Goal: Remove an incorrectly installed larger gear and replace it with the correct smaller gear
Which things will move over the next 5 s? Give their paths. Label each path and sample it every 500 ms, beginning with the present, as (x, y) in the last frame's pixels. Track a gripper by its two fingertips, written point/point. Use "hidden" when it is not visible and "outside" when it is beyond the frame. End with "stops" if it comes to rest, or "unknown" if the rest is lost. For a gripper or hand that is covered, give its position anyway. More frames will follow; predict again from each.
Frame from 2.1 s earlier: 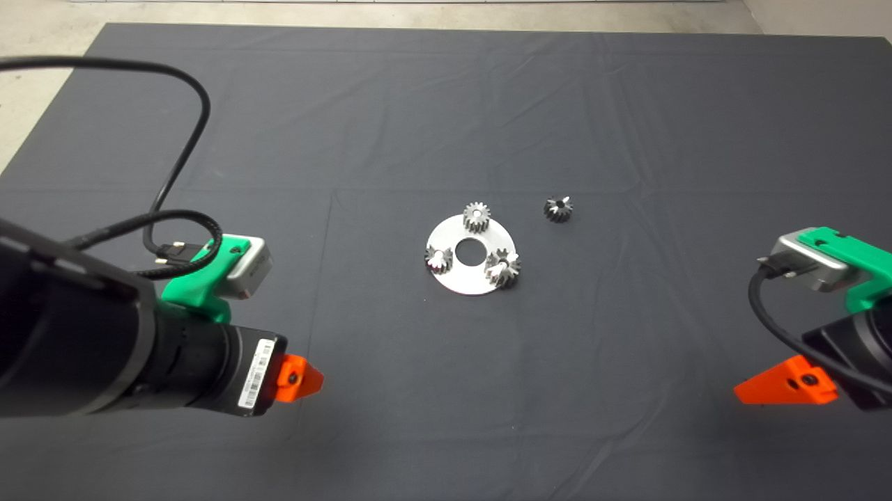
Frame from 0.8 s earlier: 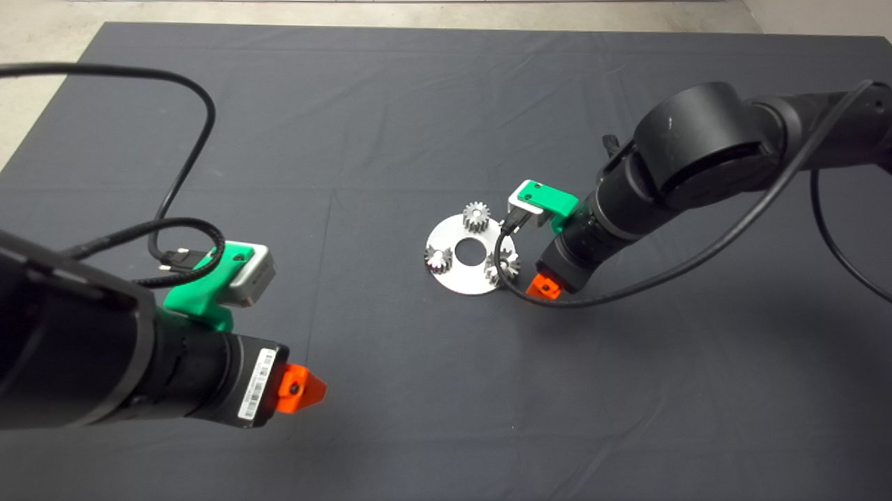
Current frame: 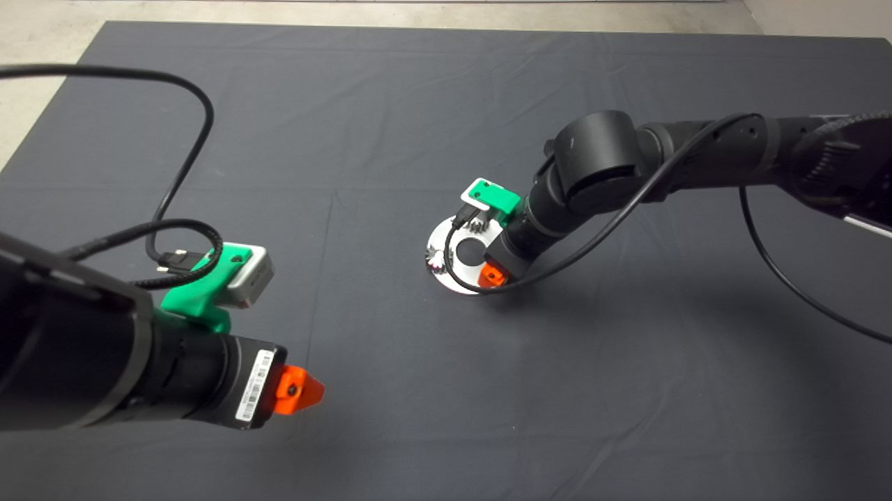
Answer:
large steel bevel gear: hidden hidden hidden hidden hidden hidden hidden hidden hidden (536, 254) (600, 284)
robot's right gripper: (485, 279)/(521, 237) (480, 286)/(516, 246) (482, 287)/(514, 252) (485, 284)/(513, 254) (487, 282)/(511, 256) (490, 279)/(510, 258) (491, 278)/(510, 258) (491, 278)/(509, 258) (496, 256)/(515, 236) (537, 254)/(555, 233) (606, 310)/(625, 287)

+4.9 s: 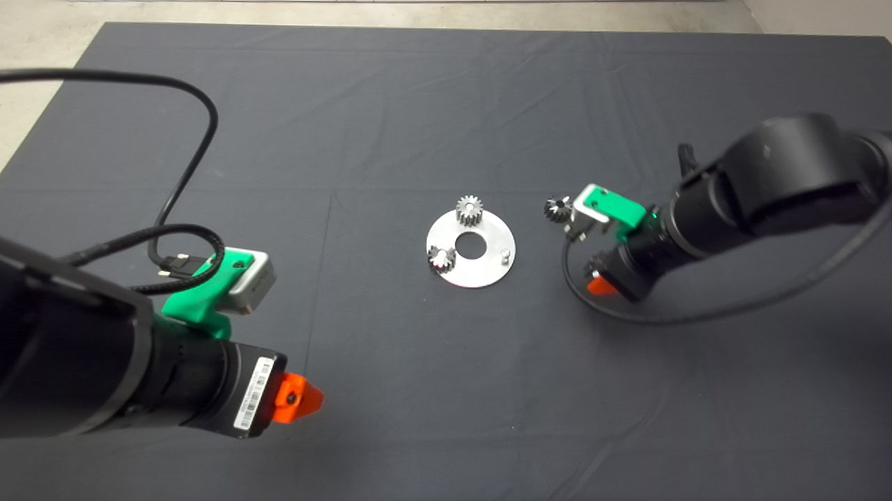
large steel bevel gear: (598, 274) (606, 310) (608, 312) (602, 313) stops
robot's right gripper: (596, 288)/(614, 265) (607, 328)/(626, 306) (605, 321)/(624, 300) (603, 319)/(625, 295) (599, 276)/(629, 254) (545, 210)/(583, 191) (553, 191)/(596, 177) (542, 200)/(587, 194) (541, 197)/(585, 193) (541, 201)/(585, 197) (541, 210)/(581, 206)

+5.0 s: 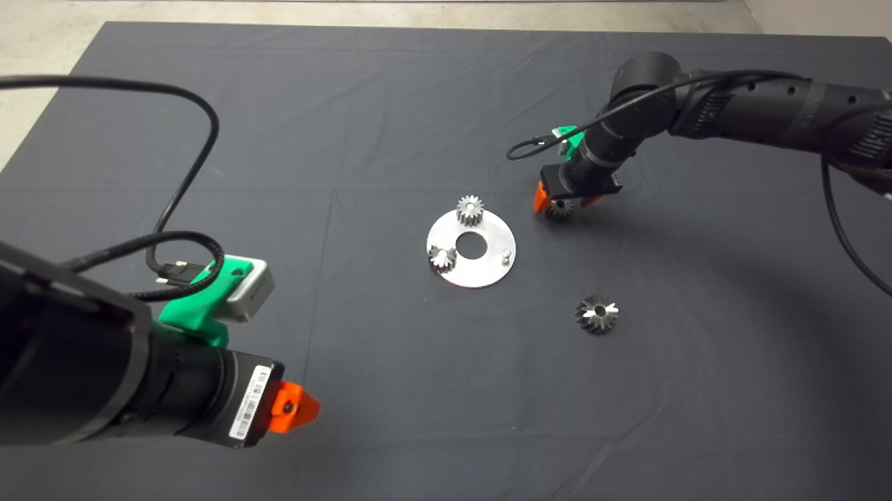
small steel bevel gear: (557, 209) (557, 209) (560, 209) (559, 208) (557, 208) (555, 212) (548, 170) (487, 191) (493, 259) (496, 246) (503, 255)
robot's right gripper: (541, 210)/(581, 206) (545, 206)/(582, 204) (547, 208)/(580, 206) (545, 208)/(574, 206) (543, 210)/(567, 208) (544, 211)/(565, 209) (534, 175)/(556, 172) (474, 190)/(497, 181) (480, 263)/(501, 251) (485, 246)/(505, 234) (494, 255)/(513, 243)

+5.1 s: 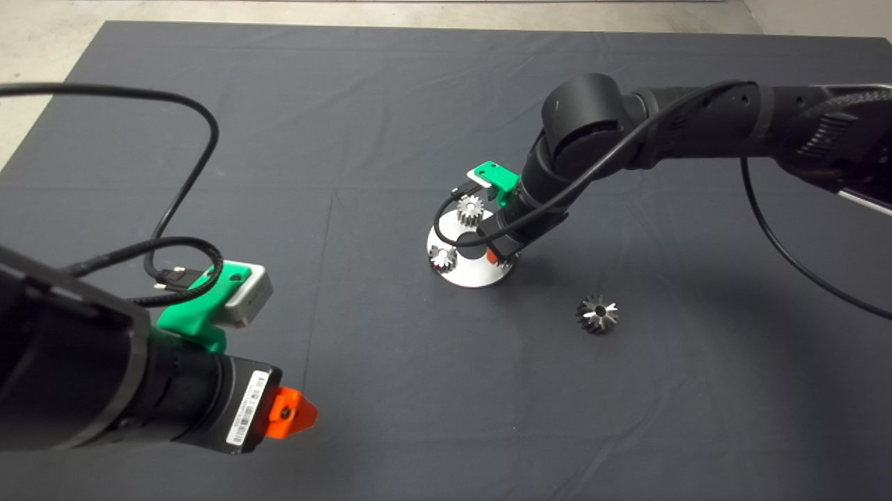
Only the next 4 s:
robot's left gripper: (219, 400)/(314, 418) (219, 401)/(314, 418) (219, 401)/(314, 418) (219, 401)/(314, 418) (219, 401)/(314, 418) (219, 400)/(314, 418) (219, 401)/(314, 418) (219, 400)/(313, 418) (239, 399)/(329, 431)
robot's right gripper: (494, 256)/(514, 244) (496, 257)/(515, 246) (498, 253)/(516, 241) (497, 253)/(516, 241) (497, 258)/(515, 247) (497, 258)/(516, 246) (501, 248)/(526, 233) (628, 241)/(662, 211) (778, 376)/(823, 341)

